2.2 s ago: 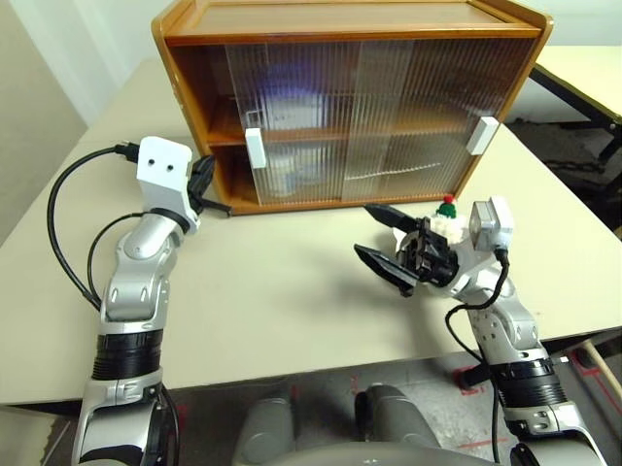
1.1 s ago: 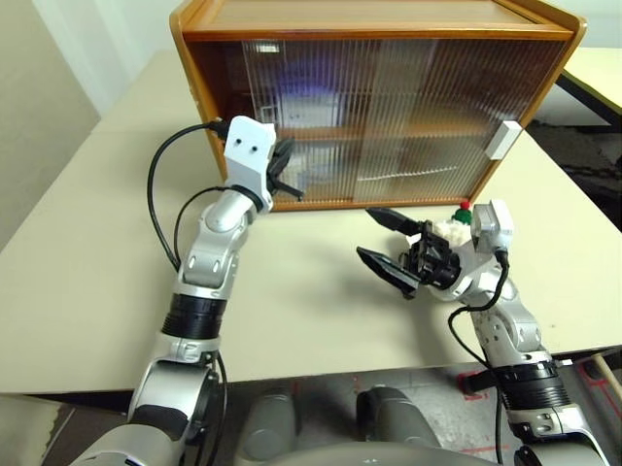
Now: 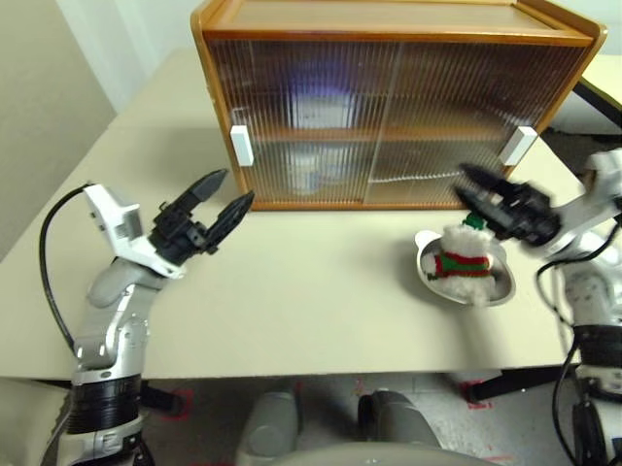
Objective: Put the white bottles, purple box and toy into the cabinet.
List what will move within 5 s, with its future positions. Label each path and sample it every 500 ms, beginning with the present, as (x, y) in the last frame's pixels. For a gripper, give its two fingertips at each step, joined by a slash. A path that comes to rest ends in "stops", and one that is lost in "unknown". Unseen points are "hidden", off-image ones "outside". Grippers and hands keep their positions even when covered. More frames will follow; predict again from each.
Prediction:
ribbed glass sliding door with white handle: (306, 126) (300, 127) (295, 128) stops
ribbed glass sliding door with white handle: (455, 127) (449, 127) (443, 126) (418, 127) (367, 128) (317, 128) (313, 127) stops
white plush toy with green and red sweater: (464, 262) (460, 261) (455, 259) (454, 258) (454, 258) (454, 258) (458, 261) (455, 260) (452, 260) (451, 263) (456, 243)
left gripper: (228, 170)/(254, 192) (233, 198)/(256, 227) (237, 226)/(259, 262) (240, 237)/(261, 277) (244, 238)/(265, 278) (252, 240)/(272, 281) (254, 239)/(274, 279) (254, 240)/(273, 280) (261, 239)/(280, 278) (266, 236)/(285, 275) (266, 232)/(286, 271)
right gripper: (454, 187)/(461, 165) (480, 167)/(486, 152) (507, 147)/(511, 138) (491, 143)/(494, 138) (439, 144)/(443, 140) (392, 144)/(395, 139) (437, 159)/(449, 143) (472, 238)/(486, 222) (451, 270)/(471, 254) (452, 267)/(463, 260) (466, 241)/(472, 238)

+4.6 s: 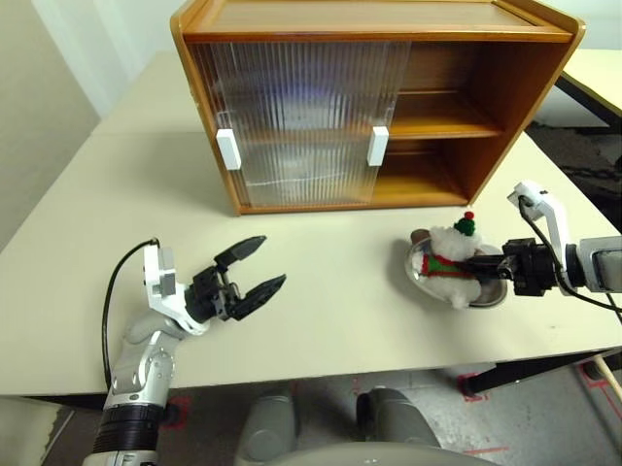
ribbed glass sliding door with white handle: (293, 128) (293, 128) (293, 128) (298, 127) stops
ribbed glass sliding door with white handle: (310, 128) (310, 128) (311, 128) (316, 127) (320, 125) (318, 125) (317, 125) (319, 125) (321, 125) (323, 125) (318, 124)
white plush toy with green and red sweater: (451, 264) (457, 238) (458, 136) (451, 84) (443, 83) (439, 87) stops
steel bowl with ear handles: (457, 272) (458, 273) (459, 273) (463, 275) (467, 276) (464, 272) (462, 269) (456, 255) (445, 236) (431, 214) (425, 182)
left gripper: (266, 236)/(286, 275) (266, 231)/(287, 270) (266, 231)/(287, 270) (264, 234)/(286, 272) (264, 238)/(285, 276) (265, 242)/(285, 282) (266, 246)/(285, 287) (268, 240)/(288, 284) (270, 235)/(290, 279) stops
right gripper: (454, 265)/(463, 260) (469, 235)/(474, 232) (471, 140)/(476, 137) (467, 85)/(473, 78) (474, 91)/(485, 74) (493, 172)/(501, 162) (512, 252)/(516, 250) (495, 236)/(499, 234) (483, 214)/(486, 212) (466, 190)/(469, 187) (459, 171)/(463, 167)

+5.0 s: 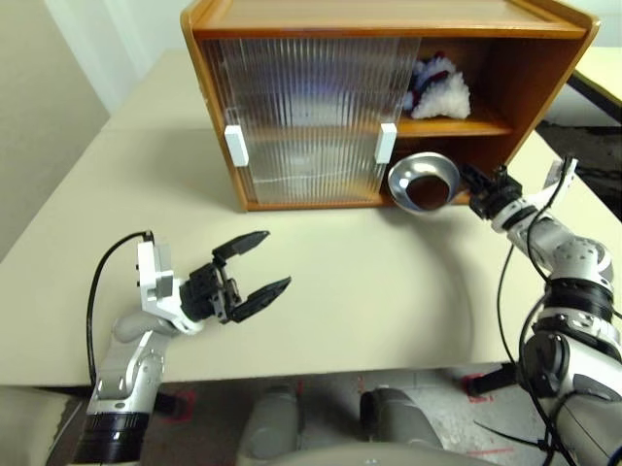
ribbed glass sliding door with white handle: (301, 124) (301, 124) (301, 124) (301, 124) (302, 124) (307, 125) (310, 126) (310, 126) (310, 126) (314, 126) (299, 127)
ribbed glass sliding door with white handle: (318, 124) (321, 124) (319, 124) (320, 124) (323, 125) (324, 126) (328, 127) (328, 127) (337, 126) (367, 127) (406, 125)
steel bowl with ear handles: (425, 182) (423, 163) (431, 159) (431, 160) (435, 161) (435, 163) (437, 165) (437, 165) (437, 165) (437, 165) (424, 162)
right gripper: (459, 171)/(463, 167) (451, 163)/(455, 159) (457, 162)/(462, 158) (449, 167)/(464, 148) (447, 169)/(453, 165) (400, 190)/(404, 186) (352, 196)/(356, 194) (359, 145)/(363, 143) (380, 142)/(385, 140) (410, 139)/(415, 137) (453, 140)/(457, 138)

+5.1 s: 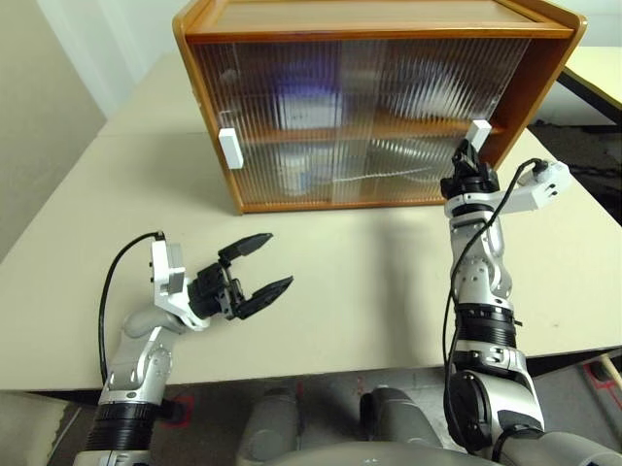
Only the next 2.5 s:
ribbed glass sliding door with white handle: (294, 127) (297, 127) (297, 127) (302, 125) (309, 122) (318, 121)
ribbed glass sliding door with white handle: (414, 124) (443, 123) (445, 124) (451, 124) (461, 122) (474, 124)
white plush toy with green and red sweater: (431, 90) (433, 90) (435, 90) (442, 90) (452, 89) (466, 90)
steel bowl with ear handles: (421, 161) (424, 160) (426, 160) (431, 160) (439, 160) (450, 162)
left gripper: (272, 234)/(294, 277) (277, 232)/(298, 276) (260, 224)/(285, 261) (207, 217)/(241, 238) (140, 215)/(184, 216) (143, 207)/(188, 207)
right gripper: (462, 141)/(466, 139) (491, 141)/(496, 139) (444, 168)/(454, 164) (453, 192)/(473, 190) (521, 201)/(550, 201) (540, 203)/(571, 204)

